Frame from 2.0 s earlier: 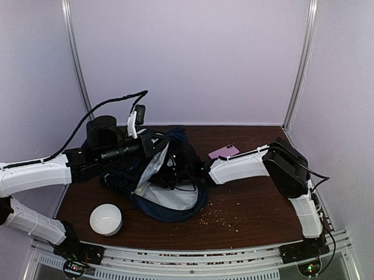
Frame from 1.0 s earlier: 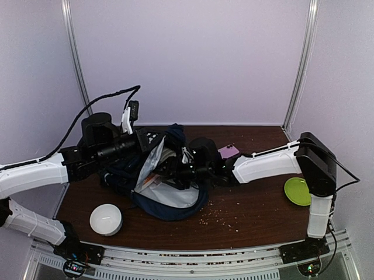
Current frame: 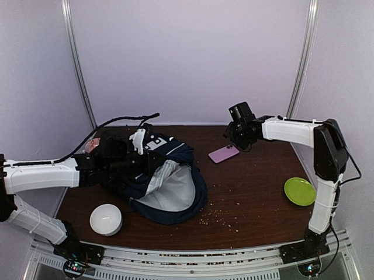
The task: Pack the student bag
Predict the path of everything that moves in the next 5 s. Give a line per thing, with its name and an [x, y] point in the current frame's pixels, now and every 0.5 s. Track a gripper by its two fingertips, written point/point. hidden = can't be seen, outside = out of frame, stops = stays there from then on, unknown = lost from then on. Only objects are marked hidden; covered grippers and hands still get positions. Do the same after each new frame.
left gripper: [166, 159]/[166, 161] [167, 165]/[166, 170] [172, 145]/[170, 152] [200, 129]/[197, 136] [217, 131]/[215, 137] [216, 137]/[216, 142] [217, 140]/[217, 146] [221, 143]/[220, 149] [225, 150]/[226, 157] [222, 143]/[223, 148] [211, 138]/[211, 140]
right gripper: [224, 135]/[232, 143] [221, 142]/[234, 153] [228, 143]/[237, 153] [236, 150]/[241, 157] [240, 161]/[245, 168] [243, 166]/[249, 173] [245, 167]/[250, 174] [247, 167]/[252, 174] [247, 163]/[251, 170] [237, 151]/[239, 157] [223, 152]/[241, 154]

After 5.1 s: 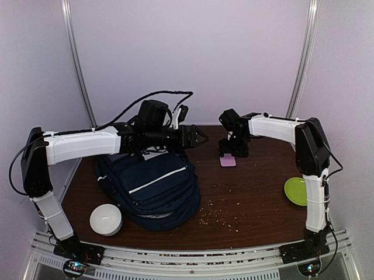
pink smartphone: [227, 156] [227, 156] [227, 156] [227, 156] [230, 163] [234, 189] [233, 199] [232, 200] [229, 200] [231, 200] [222, 190]
left gripper: [208, 138]/[208, 140] [198, 146]/[198, 148] [197, 147]/[197, 149] [197, 148]/[197, 150] [196, 149]/[196, 151] [190, 155]/[190, 157] [180, 154]/[180, 157] [173, 152]/[173, 155] [167, 156]/[167, 158] [155, 158]/[154, 162] [162, 147]/[163, 157]
right gripper: [220, 154]/[243, 155] [218, 156]/[243, 156] [218, 158]/[241, 158] [219, 160]/[239, 160] [223, 168]/[241, 167] [227, 196]/[245, 191] [226, 207]/[245, 201] [223, 206]/[242, 200] [220, 205]/[239, 201] [224, 206]/[241, 202] [218, 196]/[229, 194]

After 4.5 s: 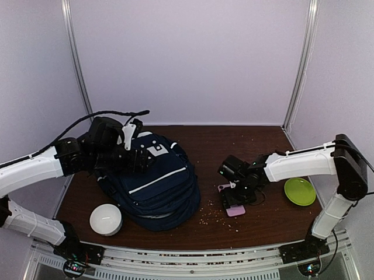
pink smartphone: [231, 200] [221, 189] [211, 178] [209, 177] [210, 180] [211, 182] [211, 185] [204, 199] [183, 234] [174, 250] [174, 250]
left gripper: [154, 159]/[153, 163] [162, 146]/[164, 157] [171, 134]/[175, 151] [181, 133]/[181, 155] [191, 136]/[185, 162] [198, 142]/[189, 168] [197, 152]/[193, 170] [196, 157]/[196, 169] [193, 151]/[195, 164] [192, 172]/[189, 179] [193, 214]/[179, 213]
right gripper: [224, 206]/[241, 202] [218, 195]/[228, 194] [211, 184]/[214, 185] [211, 183]/[212, 185] [213, 186]/[215, 188] [216, 188]/[217, 191] [218, 190]/[219, 193] [217, 190]/[219, 194] [213, 187]/[216, 192] [217, 189]/[220, 194] [230, 193]/[233, 197]

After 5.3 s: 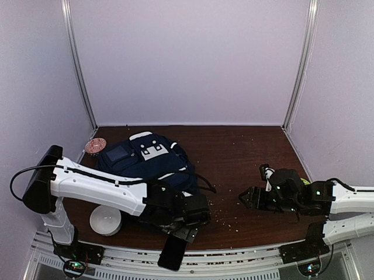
pink smartphone: [174, 250] [174, 250] [174, 250] [174, 250] [174, 250] [175, 250] [175, 250] [179, 249] [187, 249] stops
left gripper: [193, 240]/[173, 233] [192, 246]/[168, 239] [191, 252]/[162, 244] [191, 257]/[157, 250] [189, 258]/[155, 251] [188, 258]/[154, 250] [187, 258]/[157, 250] [186, 251]/[164, 245] [184, 238]/[174, 235] [192, 245]/[183, 242] [204, 246]/[174, 240]
right gripper: [238, 196]/[240, 199] [239, 197]/[241, 200] [240, 198]/[241, 201] [240, 199]/[242, 202] [239, 201]/[240, 203] [237, 202]/[239, 204] [237, 202]/[239, 204] [235, 201]/[237, 203] [231, 199]/[233, 201] [229, 202]/[230, 204] [235, 199]/[236, 201]

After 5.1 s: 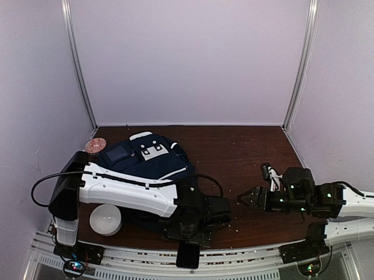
pink smartphone: [189, 249] [189, 249] [189, 247] [190, 244] [197, 231] [203, 211] [206, 205] [207, 202] [208, 202] [218, 197] [236, 189]
left gripper: [207, 245]/[169, 239] [207, 248]/[171, 244] [207, 248]/[173, 244] [206, 246]/[176, 241] [211, 234]/[183, 227] [214, 217]/[189, 208] [207, 218]/[188, 207] [202, 219]/[188, 205] [202, 219]/[188, 205] [194, 216]/[182, 205] [180, 212]/[170, 204]
right gripper: [237, 198]/[238, 200] [239, 197]/[240, 200] [241, 196]/[242, 199] [242, 195]/[243, 197] [248, 190]/[249, 192] [251, 185]/[253, 188] [234, 185]/[237, 192] [219, 186]/[223, 195] [218, 188]/[220, 193] [228, 185]/[230, 189] [249, 180]/[250, 183]

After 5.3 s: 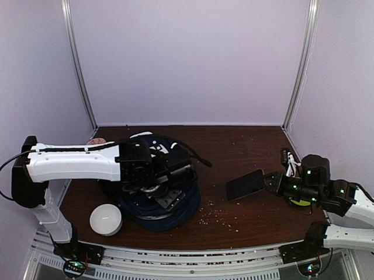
navy blue backpack: [148, 181] [148, 181] [150, 180] [162, 175] [167, 179] stops
pink smartphone: [245, 184] [248, 187] [249, 187] [245, 178] [229, 179] [200, 179] [192, 184] hidden hidden hidden hidden
left gripper: [172, 209]/[164, 204] [176, 215]/[170, 214] [177, 209]/[173, 209] [184, 154]/[181, 153] [204, 161]/[201, 161] [202, 163]/[198, 164] [199, 165]/[195, 165] [196, 166]/[191, 169] [192, 166]/[185, 173] [155, 173]/[151, 183] [139, 171]/[136, 180]
right gripper: [259, 177]/[261, 180] [263, 179]/[264, 183] [263, 179]/[265, 183] [259, 173]/[261, 177] [243, 172]/[245, 176] [212, 171]/[214, 175] [201, 177]/[204, 184] [213, 183]/[216, 190] [233, 186]/[235, 190] [219, 180]/[221, 185] [213, 186]/[216, 190]

